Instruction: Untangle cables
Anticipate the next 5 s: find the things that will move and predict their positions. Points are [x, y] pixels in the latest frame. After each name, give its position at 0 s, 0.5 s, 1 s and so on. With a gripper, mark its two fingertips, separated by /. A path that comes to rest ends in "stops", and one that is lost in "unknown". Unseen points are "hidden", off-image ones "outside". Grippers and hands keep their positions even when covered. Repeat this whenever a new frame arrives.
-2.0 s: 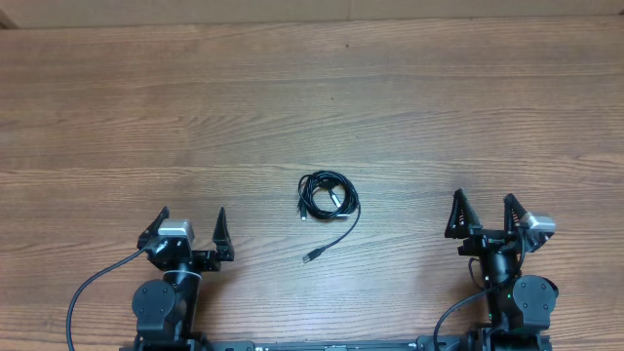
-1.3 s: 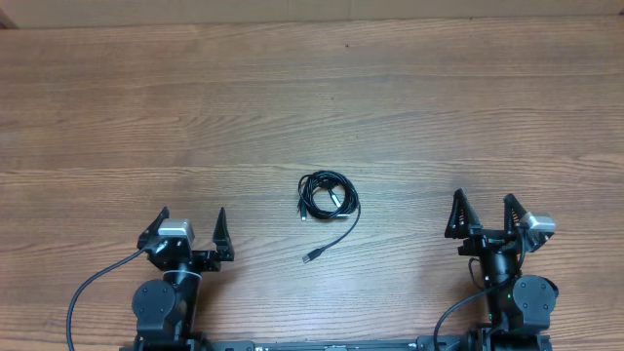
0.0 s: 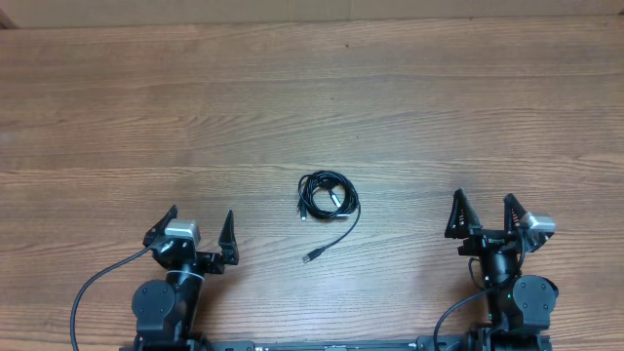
black coiled cable bundle: [329, 198] [329, 198] [329, 198] [329, 198] [329, 198] [329, 198] [330, 188] [331, 178] [333, 176] [335, 175] [346, 172]
robot's left gripper: [178, 209]/[230, 213] [168, 213]/[223, 218] [195, 180]/[246, 189] [247, 173]/[290, 184] [279, 174]/[321, 185] [293, 187]/[324, 195] [312, 192]/[313, 193] [311, 176]/[311, 176] [312, 156]/[313, 156] [314, 161]/[315, 161] [328, 157]/[328, 157]
robot's right gripper: [461, 192]/[507, 196] [461, 192]/[507, 196] [461, 192]/[507, 196] [461, 192]/[507, 196] [461, 192]/[507, 196] [461, 192]/[507, 196] [461, 192]/[507, 196] [440, 200]/[475, 195] [418, 219]/[433, 207] [400, 206]/[413, 196] [365, 196]/[375, 192]

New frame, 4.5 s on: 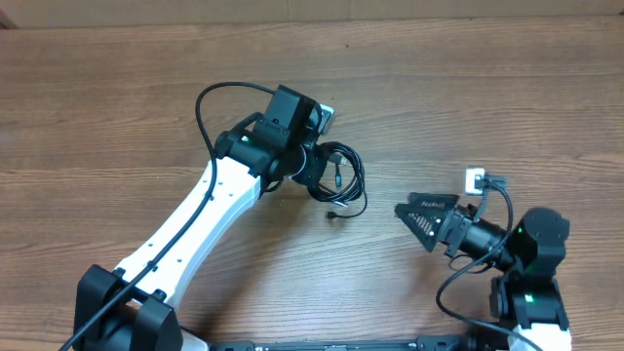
black coiled cable bundle: [335, 175] [346, 172] [349, 173] [353, 167] [353, 165] [353, 163] [352, 164] stops
robot's left gripper: [314, 161]/[315, 161] [328, 157]/[328, 157] [330, 159]/[331, 159] [338, 148]/[338, 148] [340, 134]/[341, 135] [325, 120]/[326, 120] [280, 131]/[296, 122] [304, 110]/[344, 126] [327, 116]/[365, 135] [314, 122]/[338, 129] [302, 145]/[321, 148]
robot's right gripper: [400, 206]/[413, 196] [365, 196]/[375, 192] [361, 179]/[364, 178] [366, 177]/[367, 177] [368, 175]/[368, 175] [367, 175]/[367, 175] [366, 177]/[366, 177] [366, 178]/[366, 178] [365, 179]/[365, 179] [362, 180]/[362, 180] [362, 175]/[362, 175]

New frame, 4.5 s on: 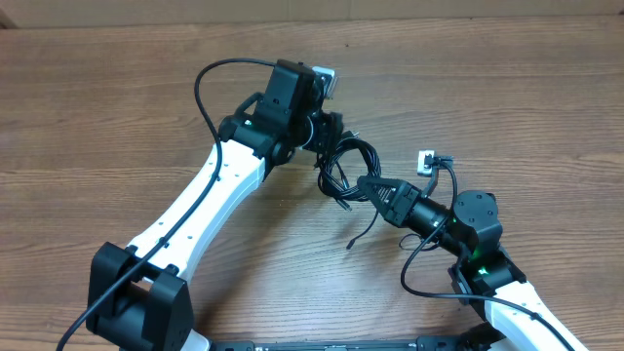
black coiled cable bundle: [348, 171] [352, 169] [356, 168] [360, 167] [346, 181] [333, 194] [328, 198] [323, 177] [319, 159] [318, 152] [316, 145]
robot's left gripper: [314, 122]/[338, 129] [302, 145]/[321, 148] [324, 163]/[324, 163] [333, 185]/[335, 186] [294, 155]/[324, 166] [316, 159]/[330, 174] [330, 169]/[335, 181] [330, 168]/[331, 169] [311, 128]/[312, 128] [306, 126]/[307, 126] [305, 127]/[306, 127]
robot's right gripper: [362, 180]/[362, 180] [362, 175]/[362, 175] [368, 168]/[368, 168] [374, 162]/[374, 162] [365, 180]/[365, 180] [350, 196]/[350, 196] [348, 197]/[348, 197] [352, 196]/[356, 194] [353, 188]/[363, 189] [348, 198]/[364, 208] [348, 198]/[364, 208]

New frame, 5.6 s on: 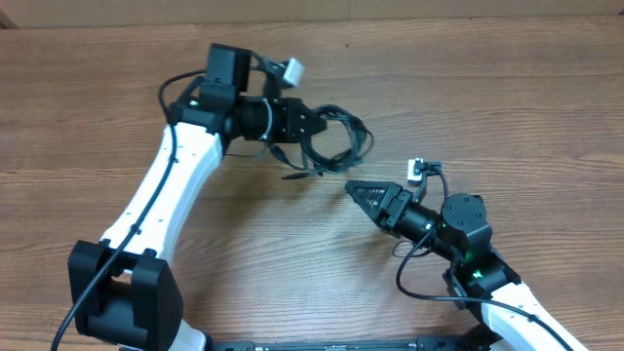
black coiled cable bundle: [331, 142] [345, 153] [348, 156] [346, 152] [332, 140] [346, 146] [355, 150] [352, 150] [348, 151] [354, 152] [357, 154]
robot's left gripper: [324, 126]/[326, 126] [339, 137]/[340, 137] [349, 141]/[350, 141] [348, 138]/[349, 138] [332, 119]/[333, 119] [354, 131]/[355, 131] [357, 131]/[358, 132] [350, 127]/[351, 127] [343, 137]/[344, 138] [350, 147]/[350, 148] [361, 162]/[361, 163]
robot's right gripper: [349, 186]/[355, 193] [354, 171]/[361, 174] [370, 170]/[376, 173] [371, 167]/[378, 170] [350, 170]/[357, 176] [332, 176]/[338, 185] [342, 172]/[344, 176] [334, 182]/[334, 182] [342, 180]/[342, 181] [361, 160]/[361, 160] [361, 153]/[361, 153]

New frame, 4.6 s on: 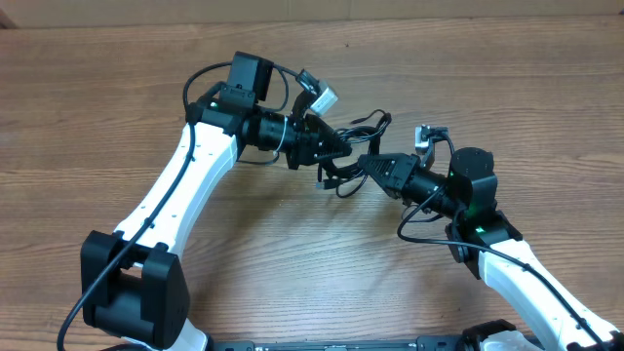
black coiled cable bundle: [355, 152] [357, 154] [352, 153] [335, 146] [334, 148] [339, 151] [347, 153] [355, 153] [355, 150] [325, 142] [293, 153]
robot's left gripper: [350, 151]/[350, 152] [365, 166]/[366, 167] [355, 157]/[355, 158] [335, 144]/[336, 145] [332, 142]/[333, 142] [335, 143]/[335, 143] [339, 144]/[339, 145] [355, 157]/[355, 157] [341, 144]/[341, 144] [321, 137]/[322, 137] [297, 147]/[298, 147]
robot's right gripper: [363, 158]/[363, 158] [360, 151]/[360, 151] [359, 144]/[363, 154] [357, 161]/[372, 180] [368, 155]/[399, 154] [377, 138]/[418, 133] [377, 126]/[417, 120] [390, 117]/[428, 121] [445, 124]/[481, 142] [414, 132]/[450, 144] [384, 150]/[404, 161]

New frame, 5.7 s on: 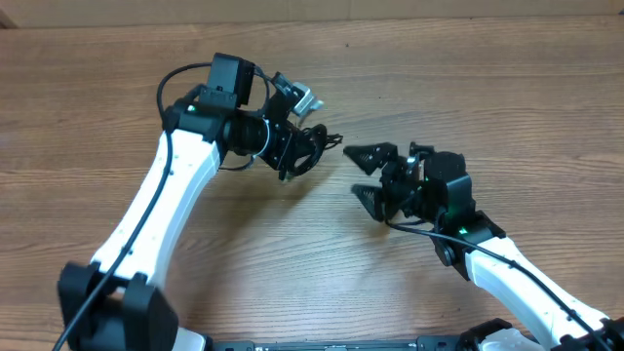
black coiled cable bundle: [307, 150] [321, 155] [321, 156] [321, 156] [322, 155] [323, 155] [323, 156] [323, 163] [329, 177] [334, 186] [336, 180]
robot's left gripper: [312, 148]/[312, 148] [328, 159]/[329, 160] [327, 160]/[328, 161] [326, 157]/[327, 157] [322, 155]/[323, 156] [329, 159]/[330, 159] [326, 151]/[329, 154] [317, 139]/[320, 141] [305, 127]/[316, 133] [287, 143]/[316, 149] [280, 163]/[322, 148]
robot's right gripper: [347, 150]/[353, 184] [359, 134]/[355, 168] [351, 153]/[351, 157] [346, 147]/[347, 170] [352, 144]/[347, 172] [351, 143]/[346, 156] [343, 155]/[343, 156] [338, 161]/[338, 161] [338, 172]/[338, 172] [341, 165]/[341, 165] [352, 173]/[352, 173]

